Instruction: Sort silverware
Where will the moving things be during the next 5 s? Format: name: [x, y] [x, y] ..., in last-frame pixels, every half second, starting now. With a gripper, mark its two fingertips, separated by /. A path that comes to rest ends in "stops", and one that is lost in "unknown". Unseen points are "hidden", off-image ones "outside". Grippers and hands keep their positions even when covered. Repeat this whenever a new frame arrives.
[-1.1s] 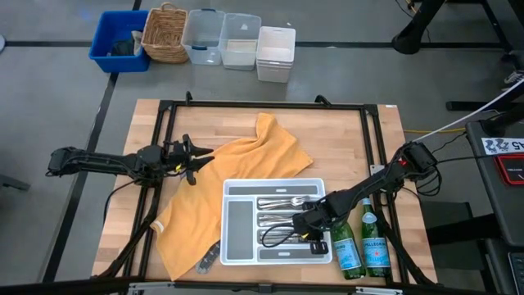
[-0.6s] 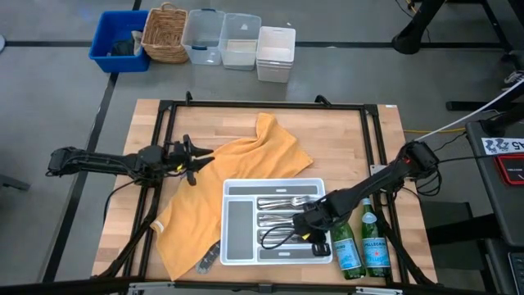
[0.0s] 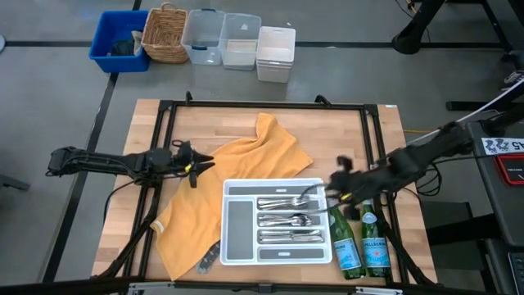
robot's left gripper: [214, 158]/[215, 163] [214, 160]/[215, 164] [213, 160]/[214, 165] [215, 158]/[215, 163] [215, 167]/[214, 173] [206, 162]/[205, 168] [203, 162]/[202, 169] [208, 167]/[207, 173] stops
robot's right gripper: [324, 199]/[324, 193] [348, 169]/[347, 163] [348, 162]/[347, 157] [335, 174]/[334, 170] [327, 185]/[326, 181] [326, 187]/[326, 183] [332, 178]/[331, 173] [340, 183]/[338, 177] [334, 191]/[333, 185] stops

